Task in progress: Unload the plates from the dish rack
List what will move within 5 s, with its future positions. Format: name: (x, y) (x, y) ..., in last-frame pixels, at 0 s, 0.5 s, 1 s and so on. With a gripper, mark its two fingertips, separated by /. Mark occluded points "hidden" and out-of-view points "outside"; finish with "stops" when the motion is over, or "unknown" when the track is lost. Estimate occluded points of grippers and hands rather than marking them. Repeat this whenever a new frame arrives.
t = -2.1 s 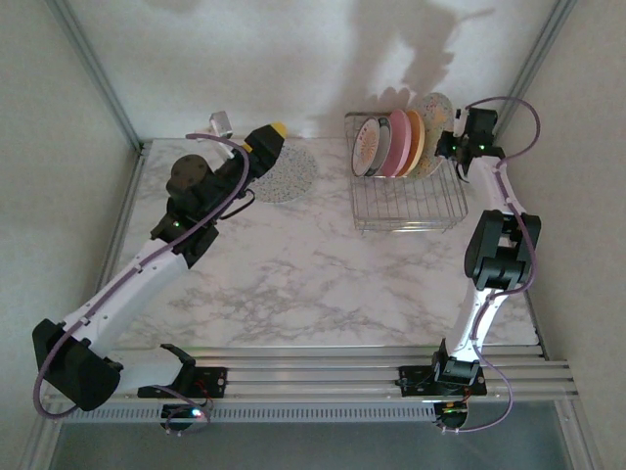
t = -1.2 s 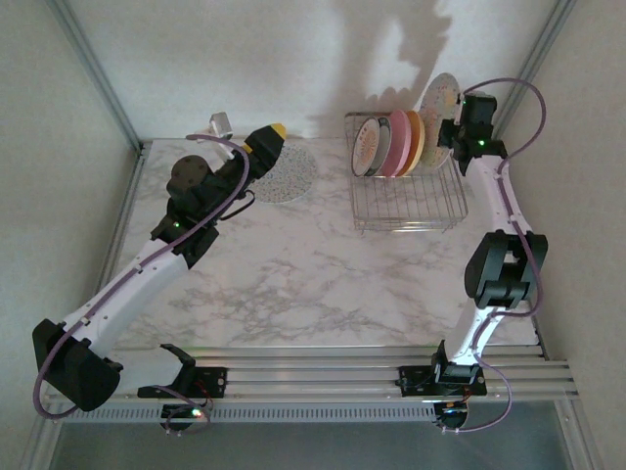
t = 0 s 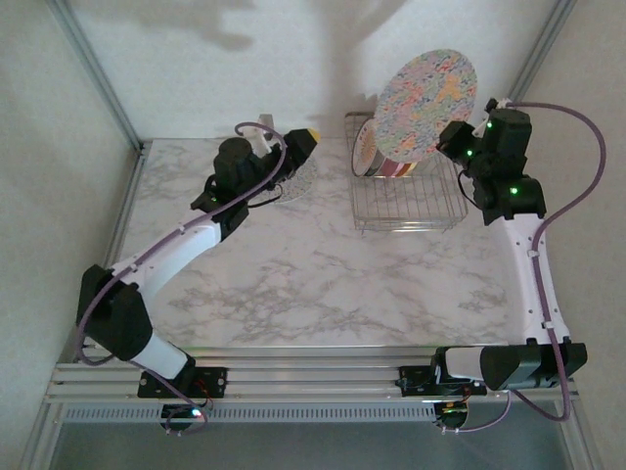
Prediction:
multicolored speckled plate: (425, 106) (373, 115) (360, 117) (356, 118) (354, 123) (295, 135) (282, 158) (272, 175) stops
robot's left gripper: (309, 150)/(318, 137) (322, 154)/(331, 140) (325, 154)/(331, 144) (327, 147)/(328, 145) (324, 147)/(324, 145) (272, 160)/(272, 159) (249, 189)/(250, 188) (253, 201)/(254, 199) (255, 192)/(255, 191) (258, 189)/(258, 188) (258, 188)/(259, 184)
robot's right gripper: (448, 129)/(449, 130) (403, 135)/(403, 136) (392, 136)/(392, 137) (387, 140)/(387, 141) (384, 138)/(392, 156) (377, 149)/(398, 158) (364, 172)/(389, 169) (356, 173)/(381, 170) (352, 173)/(377, 170) stops

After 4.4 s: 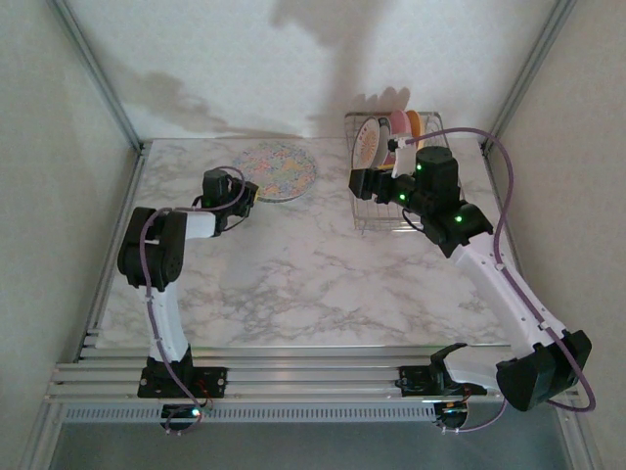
robot's left gripper: (258, 190)/(258, 189) (258, 189)/(259, 186) (256, 189)/(261, 177) (256, 197)/(262, 183) (253, 199)/(260, 185) (251, 199)/(259, 185) (250, 202)/(260, 185) (248, 190)/(261, 170) (247, 166)/(259, 146) (239, 161)/(252, 143) (233, 154)/(245, 138)
robot's right gripper: (352, 173)/(376, 170) (351, 173)/(376, 171) (351, 173)/(376, 171) (351, 173)/(376, 171) (351, 172)/(376, 171) (351, 172)/(376, 171) (355, 171)/(380, 171) (410, 136)/(437, 142) (417, 135)/(434, 138) (415, 137)/(429, 138) (417, 133)/(429, 135)

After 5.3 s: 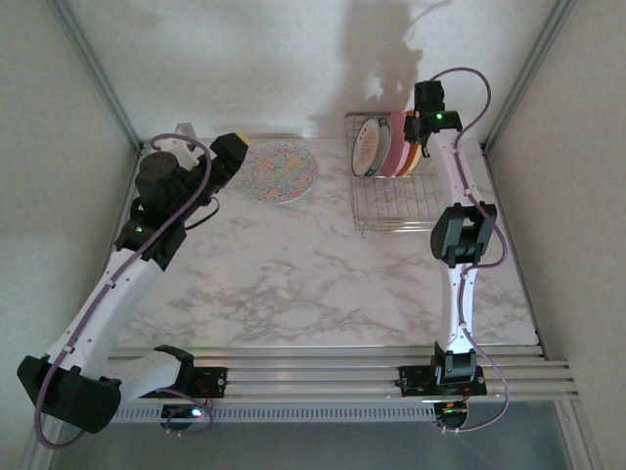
orange plate: (409, 144) (409, 144) (409, 144) (409, 144) (409, 144) (410, 144) (409, 141) (413, 135) (419, 126) (435, 117) (468, 118)
robot's left gripper: (233, 154)/(245, 138) (231, 154)/(242, 138) (231, 154)/(242, 138) (233, 155)/(244, 139) (234, 154)/(245, 138) (235, 153)/(247, 138) (235, 153)/(247, 138) (237, 152)/(248, 137) (255, 142)/(264, 128) (269, 135)/(279, 123) (314, 142)/(327, 130)
robot's right gripper: (417, 133)/(428, 134) (417, 133)/(426, 134) (418, 131)/(427, 133) (419, 132)/(427, 133) (418, 138)/(426, 139) (421, 138)/(426, 139) (423, 136)/(427, 136) (430, 131)/(432, 131) (444, 118)/(446, 118) (470, 110)/(472, 110) (506, 120)/(508, 121)

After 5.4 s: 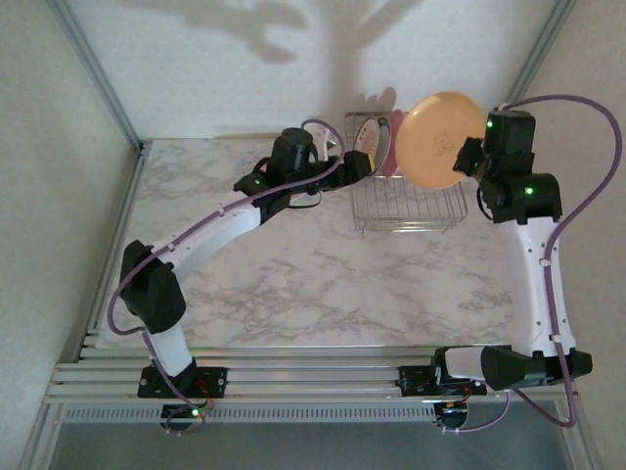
orange plate: (442, 140) (404, 158) (396, 162) (321, 181) (300, 229) (300, 240) stops
robot's left gripper: (354, 172)/(373, 165) (360, 177)/(374, 173) (359, 171)/(360, 171) (286, 192)/(286, 191) (267, 254)/(268, 254) (271, 252)/(272, 252) (273, 252)/(276, 250) (268, 254)/(281, 247) (263, 215)/(279, 204) (263, 173)/(276, 161) (261, 170)/(273, 158)
robot's right gripper: (477, 151)/(479, 151) (439, 167)/(441, 168) (420, 164)/(441, 173) (386, 161)/(419, 164) (353, 180)/(388, 173) (345, 187)/(380, 181) (358, 180)/(394, 178) (396, 135)/(429, 138) (407, 134)/(427, 136) (404, 138)/(418, 139) (404, 140)/(415, 141)

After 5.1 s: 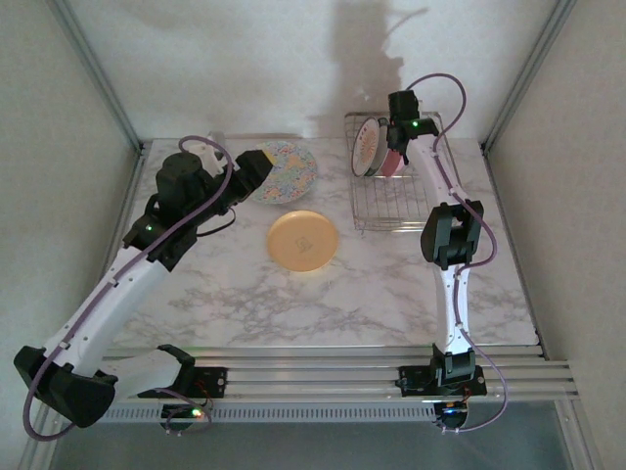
pink plate: (395, 144) (395, 144) (393, 142) (399, 132) (405, 122) (415, 119) (429, 127) (408, 144) (383, 155) (368, 158) (334, 187)
robot's left gripper: (260, 170)/(272, 158) (255, 169)/(267, 157) (253, 169)/(264, 156) (253, 168)/(264, 155) (256, 161)/(266, 149) (272, 156)/(281, 144) (314, 151)/(327, 140) (335, 170)/(354, 162) (340, 175)/(350, 171) (339, 169)/(340, 169) (293, 190)/(294, 190)
robot's right gripper: (404, 140)/(414, 141) (408, 138)/(413, 139) (410, 137)/(413, 137) (414, 133)/(416, 133) (427, 115)/(428, 115) (459, 104)/(461, 104) (487, 118)/(489, 118) (440, 154)/(442, 154) (416, 163)/(417, 164) (404, 164)/(414, 167) (382, 157)/(413, 159)

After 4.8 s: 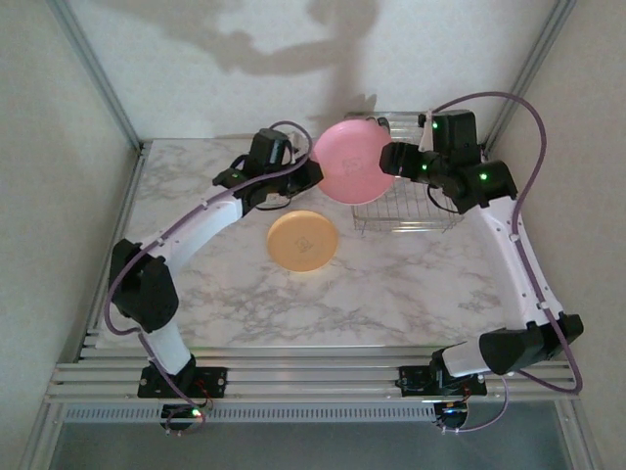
pink plate: (353, 162) (306, 224) (305, 229) (304, 234) stops
robot's left gripper: (321, 175)/(322, 174) (276, 233)/(277, 232) (275, 252)/(275, 251) (270, 249)/(271, 249) (272, 249)/(276, 247) (268, 244)/(281, 237) (265, 240)/(287, 232) (263, 210)/(285, 201) (251, 189)/(271, 178) (241, 183)/(258, 172) (232, 175)/(247, 164)
robot's right gripper: (387, 157)/(416, 162) (365, 176)/(394, 174) (349, 186)/(376, 183) (346, 188)/(373, 185) (343, 188)/(370, 185) (345, 187)/(373, 185) (372, 166)/(407, 167) (396, 139)/(420, 143) (392, 140)/(406, 144) (387, 140)/(398, 144) (386, 142)/(394, 144)

